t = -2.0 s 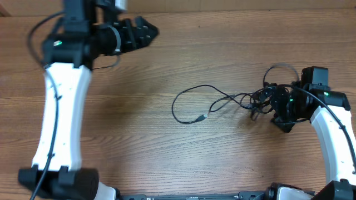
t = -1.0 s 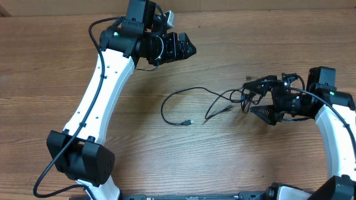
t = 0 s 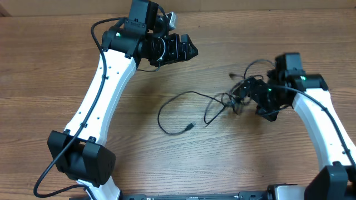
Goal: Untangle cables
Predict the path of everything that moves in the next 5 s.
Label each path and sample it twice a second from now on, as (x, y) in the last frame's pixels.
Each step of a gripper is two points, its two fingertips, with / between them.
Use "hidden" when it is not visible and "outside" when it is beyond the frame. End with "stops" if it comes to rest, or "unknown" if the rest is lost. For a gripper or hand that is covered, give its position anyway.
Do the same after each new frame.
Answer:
black cable: (202, 104) (202, 100) (202, 100) (202, 100) (201, 92) (197, 81) (194, 75) (194, 72) (197, 66) (100, 34) (95, 53)
black cable: (238, 92) (235, 86) (235, 86) (235, 86) (228, 84) (218, 83) (210, 86) (209, 88) (214, 91) (122, 51) (100, 58)
robot's left gripper: (178, 58)/(197, 52) (177, 59)/(197, 54) (189, 79)/(204, 73) (193, 92)/(203, 86) (197, 85)/(197, 85) (197, 48)/(197, 48) (196, 36)/(196, 35) (200, 33)/(200, 33) (180, 20)/(180, 20) outside outside
robot's right gripper: (234, 96)/(255, 112) (250, 110)/(276, 124) (250, 107)/(276, 121) (250, 104)/(276, 119) (237, 92)/(259, 108) (228, 83)/(247, 99) (211, 69)/(225, 89) (201, 66)/(209, 79) (222, 86)/(222, 86) (282, 91)/(282, 91) (244, 79)/(253, 89)

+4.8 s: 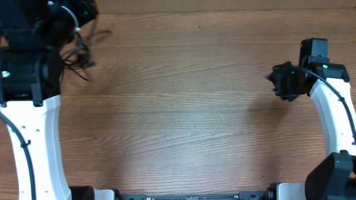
black cable: (79, 51) (118, 55) (157, 59) (157, 59) (162, 58) (169, 62) (199, 82) stops
black cable: (83, 56) (126, 60) (169, 63) (169, 63) (172, 61) (180, 63) (216, 85) (218, 85) stops
robot's left gripper: outside outside (161, 5)/(161, 5) (164, 6)/(164, 6) (173, 11)/(173, 11) (179, 13)/(179, 12) outside (143, 12)/(150, 1) (193, 49)/(204, 35) (219, 71)/(226, 62) (219, 66)/(226, 58)
robot's right gripper: (263, 78)/(270, 88) (227, 79)/(236, 90) (187, 73)/(200, 89) (183, 59)/(185, 78) (168, 62)/(168, 78) (183, 77)/(183, 78) (234, 90)/(234, 100) (234, 85)/(243, 104) (258, 81)/(270, 104) (261, 84)/(274, 107) (261, 87)/(274, 110)

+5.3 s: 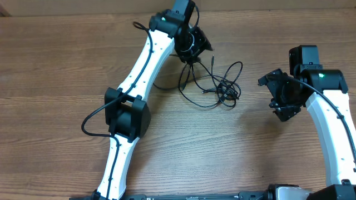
black cable: (200, 83) (201, 84) (201, 84) (201, 83) (201, 82) (202, 76) (207, 52) (200, 54) (185, 67) (170, 81) (157, 88)
black cable: (218, 87) (218, 88) (219, 88) (220, 86) (221, 87) (225, 84) (237, 68) (237, 72) (222, 79) (208, 86) (198, 91)
robot's left gripper: (202, 60)/(212, 51) (210, 83)/(220, 75) (219, 77)/(219, 77) (225, 69)/(225, 68) (224, 70)/(224, 70) (211, 54)/(211, 54) (147, 3)/(147, 3) (143, 5)/(143, 5) (154, 38)/(154, 38) (136, 69)/(156, 61) (149, 57)/(173, 56)
robot's right gripper: (260, 86)/(275, 110) (260, 86)/(276, 111) (259, 86)/(276, 110) (248, 77)/(261, 96) (230, 73)/(240, 83) (235, 87)/(235, 87) (287, 91)/(287, 91) (294, 89)/(297, 100) (291, 81)/(295, 94) (265, 77)/(273, 89) (256, 78)/(270, 92)

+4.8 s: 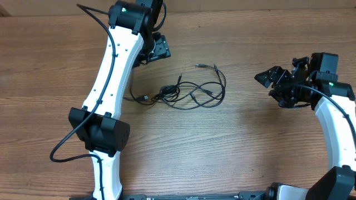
black cable: (160, 90) (150, 85) (149, 84) (150, 84) (158, 90) (154, 88) (154, 88) (154, 88) (154, 88) (155, 84) (156, 79)
black cable: (198, 91) (198, 91) (198, 91) (199, 91) (205, 95) (201, 93) (201, 93) (202, 93) (202, 93) (203, 90) (202, 84)
robot's left gripper: (142, 64)/(163, 57) (142, 51)/(171, 50) (159, 81)/(176, 71) (170, 103)/(171, 102) (192, 108)/(194, 108) (169, 64)/(183, 63) (179, 74)/(197, 82) (181, 78)/(196, 83) (181, 78)/(195, 81) (188, 84)/(188, 84) (191, 48)/(191, 48)
robot's right gripper: (256, 78)/(269, 92) (256, 78)/(271, 93) (255, 79)/(271, 95) (255, 79)/(271, 96) (256, 79)/(272, 96) (256, 79)/(272, 96) (256, 79)/(272, 96) (256, 80)/(272, 97) (256, 80)/(272, 97) (255, 83)/(271, 101) (217, 92)/(234, 105)

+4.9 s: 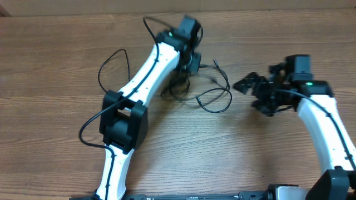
black cable: (155, 80) (160, 74) (167, 74) (173, 87) (161, 97) (163, 94) (165, 95) (161, 95) (141, 87) (141, 88) (151, 90)
black cable: (203, 87) (197, 77) (199, 68) (200, 77) (189, 89) (192, 85) (194, 86) (187, 85) (162, 72) (162, 71) (176, 75)
robot's left gripper: (190, 64)/(190, 64) (189, 42)/(189, 42) (196, 41)/(196, 41) (160, 24)/(163, 22) (136, 34)/(155, 25) (155, 73)/(169, 66) (168, 91)/(181, 86) (170, 90)/(170, 89) (129, 59)/(130, 59) (142, 59)/(142, 59) (157, 54)/(157, 54)
robot's right gripper: (231, 88)/(248, 103) (195, 76)/(206, 85) (193, 81)/(198, 86) (207, 85)/(207, 85) (183, 85)/(183, 85) (191, 78)/(191, 78) (191, 78)/(191, 78) (193, 82)/(193, 82) (246, 108)/(246, 108) (198, 92)/(207, 97) (194, 74)/(210, 82)

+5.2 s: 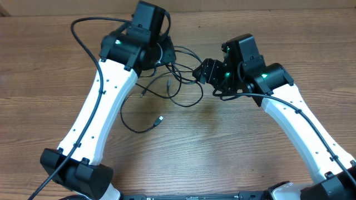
black cable: (154, 89) (171, 92) (189, 99) (204, 104) (204, 104) (204, 106) (203, 101) (206, 95) (218, 91) (230, 87) (244, 73)
black cable: (181, 75) (191, 78) (204, 88) (215, 95) (215, 95) (215, 99) (217, 89) (217, 80) (217, 78) (217, 76) (219, 69)
robot's left gripper: (166, 55)/(166, 55) (175, 53)/(176, 53) (125, 26)/(125, 26) (154, 49)/(164, 45) (193, 79)/(203, 76) (204, 96)/(204, 96) (211, 77)/(211, 77) (220, 65)/(220, 65) (217, 60)/(217, 60) (220, 56)/(220, 56) (210, 50)/(210, 50)
robot's right gripper: (196, 74)/(213, 82) (221, 82)/(237, 89) (256, 84)/(270, 93) (249, 77)/(267, 88) (258, 81)/(275, 93) (253, 81)/(270, 93) (232, 82)/(246, 92) (227, 85)/(238, 92) (230, 69)/(241, 76) (252, 68)/(261, 75) (310, 73)/(316, 83)

